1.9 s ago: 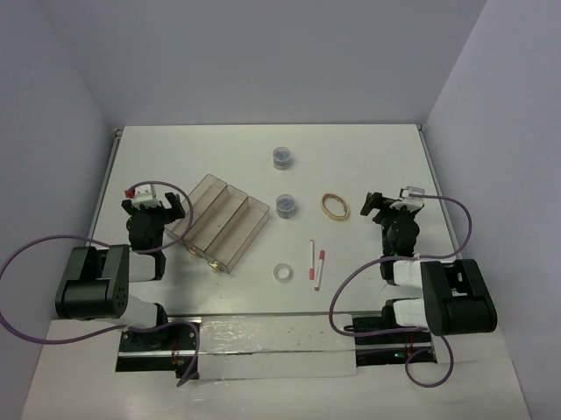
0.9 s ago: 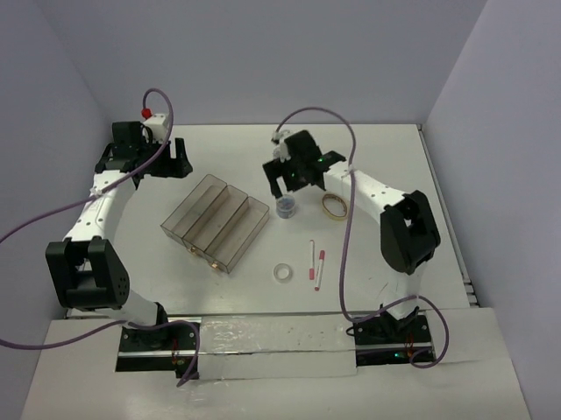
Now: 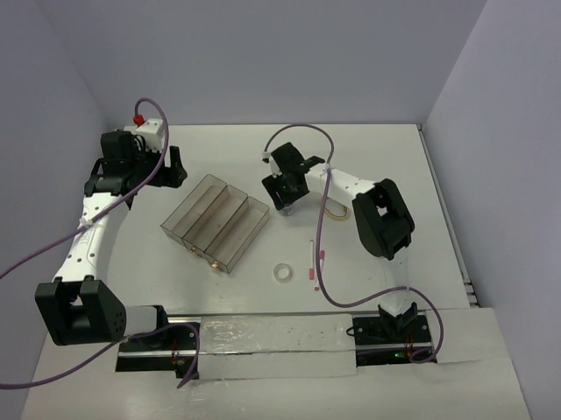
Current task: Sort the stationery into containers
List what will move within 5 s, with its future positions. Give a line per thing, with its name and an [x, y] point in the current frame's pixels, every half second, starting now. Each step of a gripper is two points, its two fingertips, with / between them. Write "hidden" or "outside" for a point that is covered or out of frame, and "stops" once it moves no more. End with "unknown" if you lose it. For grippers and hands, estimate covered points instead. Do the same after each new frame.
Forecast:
clear jar of paper clips: [286, 206] hidden hidden [231, 248] stops
robot's left gripper: [162, 169]/[186, 173] [159, 169]/[184, 173] [155, 171]/[180, 174] [150, 170]/[176, 173] [144, 170]/[170, 172] [138, 173]/[166, 175] [137, 179]/[165, 180] [135, 179]/[162, 181] [132, 179]/[161, 181] [128, 179]/[157, 181] [126, 179]/[155, 181]
robot's right gripper: [277, 208]/[292, 199] [257, 190]/[273, 178] [218, 245]/[231, 230] [224, 251]/[237, 236] [211, 234]/[230, 212] [273, 114]/[301, 114] [265, 150]/[290, 150] [269, 157]/[294, 155] [271, 158]/[294, 156] [271, 157]/[290, 156] [272, 157]/[289, 156]

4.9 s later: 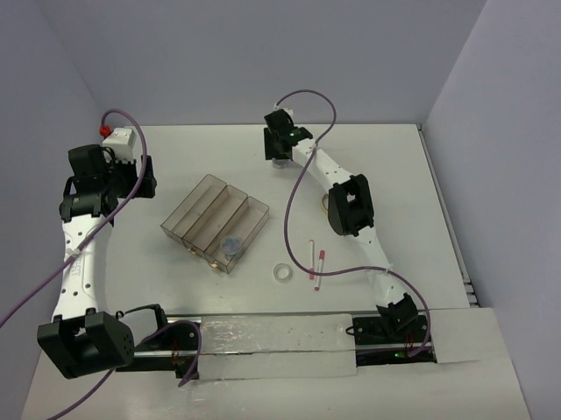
clear jar of paper clips: [281, 158] hidden hidden hidden [244, 223] [244, 223] hidden [244, 223] stops
large beige tape roll: [335, 207] [335, 207] [335, 207] [335, 207] [335, 207] hidden [335, 207] [335, 207] [336, 204] [287, 187] [248, 186]
robot's left gripper: [126, 179]/[155, 181] [127, 180]/[156, 182] [126, 181]/[156, 183] [128, 184]/[157, 187] [127, 186]/[157, 189] [128, 187]/[157, 190] [237, 189]/[249, 211] [259, 211]/[271, 230] [255, 205]/[268, 225] [246, 185]/[263, 202] [216, 163]/[237, 177]
robot's right gripper: [272, 157]/[289, 156] [278, 155]/[296, 152] [229, 200]/[245, 186] [237, 223]/[252, 210] [236, 227]/[251, 215] [229, 219]/[250, 202] [319, 197]/[346, 198] [340, 200]/[353, 202] [347, 207]/[347, 207] [289, 171]/[289, 171] [257, 186]/[257, 186]

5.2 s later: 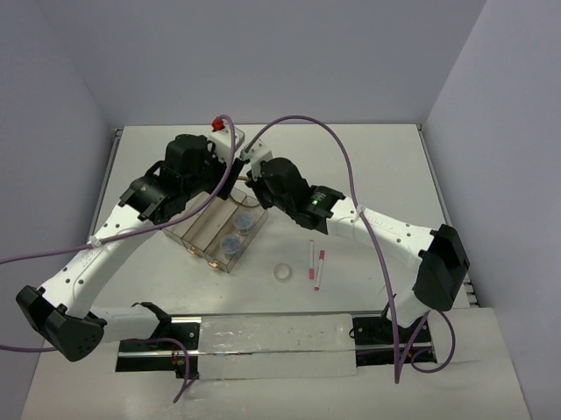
large beige tape roll: [245, 192] [238, 190] [192, 195] [177, 191] [176, 192] hidden hidden hidden hidden [183, 220] [183, 221]
robot's left gripper: [215, 165]/[235, 178] [226, 180]/[228, 181] [179, 193]/[179, 193] [159, 194]/[159, 194] [160, 199]/[160, 199] [155, 193]/[155, 193] [164, 192]/[164, 192] [167, 199]/[174, 196] [174, 198]/[179, 197] [175, 180]/[182, 181] [179, 191]/[183, 192]
robot's right gripper: [256, 186]/[256, 186] [253, 186]/[253, 186] [237, 192]/[257, 176] [250, 206]/[270, 192] [258, 208]/[279, 197] [264, 209]/[285, 198] [274, 209]/[296, 200] [277, 208]/[298, 199] stops

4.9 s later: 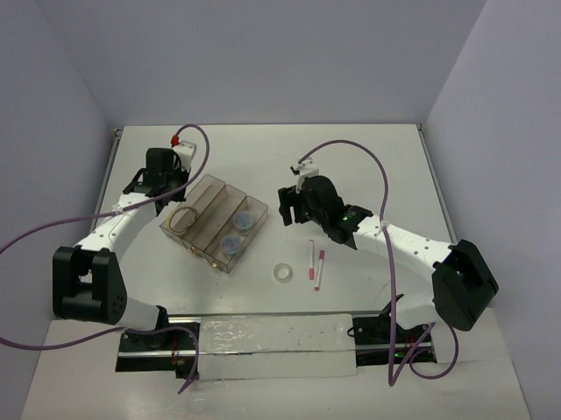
robot's left gripper: [178, 189]/[182, 190] [178, 208]/[182, 210] [178, 212]/[180, 213] [187, 179]/[195, 182] [277, 230]/[284, 242] [283, 261]/[288, 274] [282, 261]/[286, 269] [278, 260]/[282, 268] [281, 271]/[283, 279] [281, 252]/[281, 252] [203, 165]/[203, 165]
robot's right gripper: [280, 209]/[302, 201] [281, 211]/[302, 203] [281, 211]/[302, 202] [285, 208]/[307, 201] [339, 205]/[360, 211] [343, 210]/[364, 216] stops

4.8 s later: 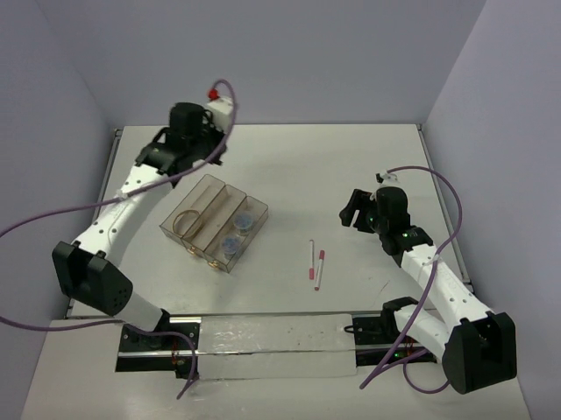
white marker with pink cap: [311, 260] [311, 260] [311, 260] [311, 260] [311, 260] [311, 260] [304, 256] [297, 253] [287, 252] [266, 210] [235, 185]
robot's left gripper: [228, 150]/[228, 150] [204, 186]/[204, 186] [199, 187]/[212, 191] [288, 202]/[296, 212] [306, 248]/[315, 255] [307, 250]/[316, 257] [301, 246]/[305, 249] [297, 248]/[300, 251] [295, 250]/[295, 251] [290, 219]/[290, 219] [225, 192]/[225, 192]
robot's right gripper: [341, 213]/[361, 218] [341, 214]/[361, 218] [341, 215]/[361, 219] [346, 215]/[368, 222] [361, 212]/[383, 224] [360, 217]/[382, 228] [360, 216]/[382, 226] [362, 214]/[384, 225] [363, 214]/[385, 225] [361, 214]/[383, 224] [349, 220]/[369, 229]

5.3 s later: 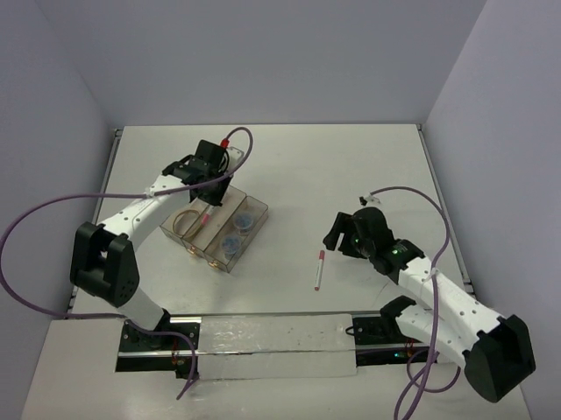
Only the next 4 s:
white marker with pink cap: [213, 207] [220, 225] [216, 234] stops
white marker with red cap: [319, 270] [319, 270] [319, 270] [316, 267] [277, 210] [210, 194] [213, 211] [210, 221] [210, 221]
robot's left gripper: [218, 200]/[218, 200] [211, 204]/[223, 211] [205, 180]/[222, 188] [175, 176]/[196, 182] [147, 179]/[169, 181] [130, 186]/[152, 185] [133, 186]/[155, 185] [131, 186]/[154, 185] [124, 194]/[148, 192]
robot's right gripper: [325, 239]/[346, 245] [313, 254]/[334, 260] [311, 264]/[331, 267] [320, 264]/[320, 264] [270, 194]/[270, 194] [215, 188]/[215, 188] [214, 202]/[219, 206] [210, 181]/[231, 191] [345, 182]/[369, 195]

